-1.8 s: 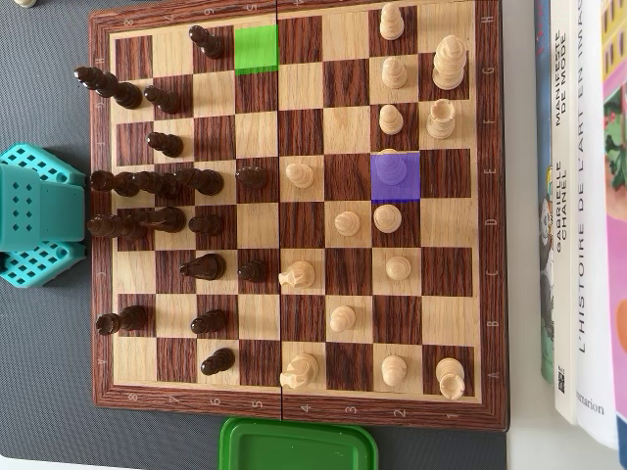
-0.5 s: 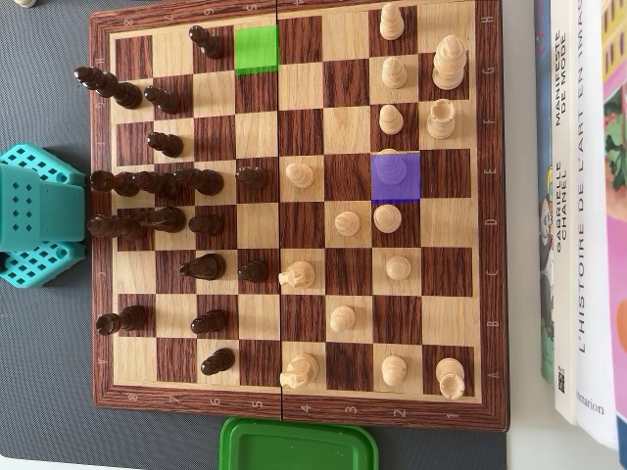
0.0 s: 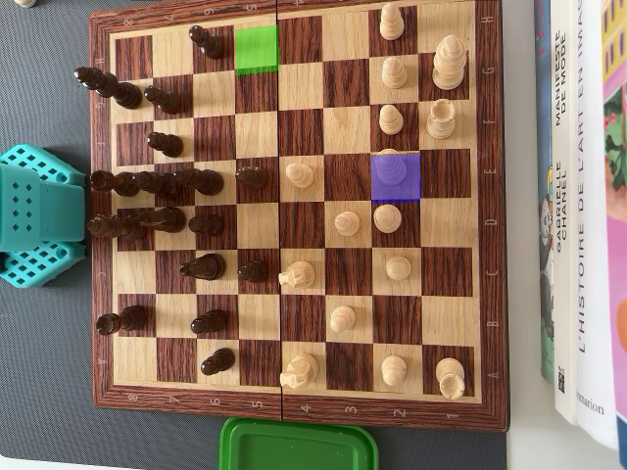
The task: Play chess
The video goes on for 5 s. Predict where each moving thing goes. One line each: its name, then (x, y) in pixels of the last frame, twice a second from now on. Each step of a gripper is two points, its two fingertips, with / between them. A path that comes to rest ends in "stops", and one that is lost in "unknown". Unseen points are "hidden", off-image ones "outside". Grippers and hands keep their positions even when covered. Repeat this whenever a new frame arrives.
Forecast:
gripper: outside outside outside outside outside outside outside outside outside outside (81, 184)/(62, 175)

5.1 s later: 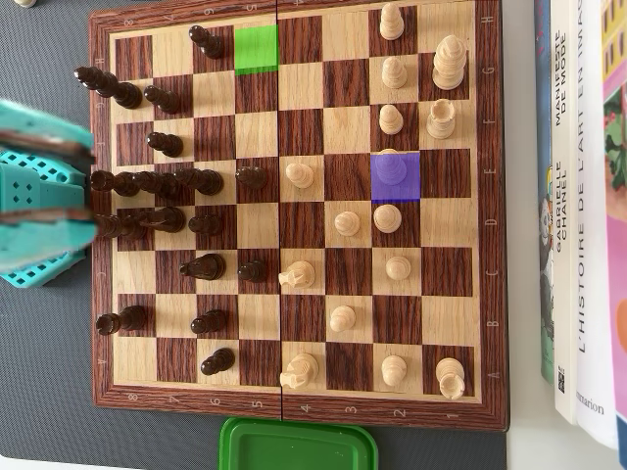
gripper: (102, 188)/(88, 180) (123, 191)/(113, 184) (184, 181)/(186, 174) (203, 157)/(208, 148) (272, 142)/(286, 133) (322, 160)/(341, 153) (298, 191)/(320, 188) (335, 163)/(357, 157) (362, 163)/(384, 157) (366, 169)/(388, 164) (377, 177)/(399, 172)

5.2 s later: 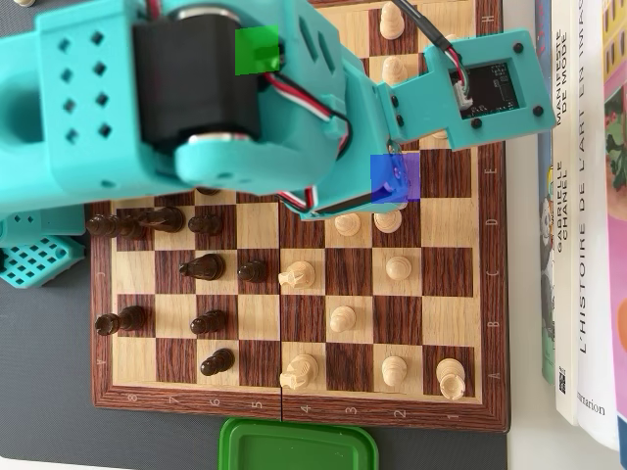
white chess queen: hidden hidden hidden hidden (367, 131) (306, 102) (245, 46) (237, 20) (243, 19) (242, 34) (242, 34)
gripper: (377, 182)/(399, 177) (377, 182)/(399, 177) (377, 181)/(387, 179) (378, 180)/(388, 178) (348, 152)/(357, 149) (287, 115)/(295, 110) (228, 68)/(235, 62) (221, 13)/(228, 7) (226, 27)/(232, 21) (229, 43)/(236, 37) (230, 44)/(237, 39)

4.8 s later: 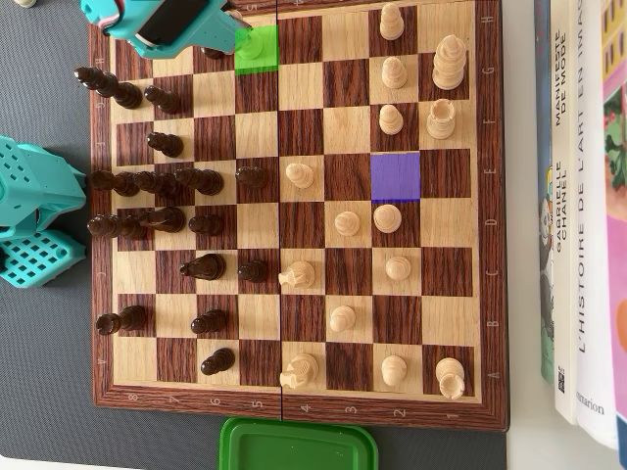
gripper: (230, 44)/(237, 39) (231, 45)/(240, 38) (230, 46)/(240, 38) (225, 33)/(244, 17) (222, 24)/(242, 6) outside outside outside outside outside outside

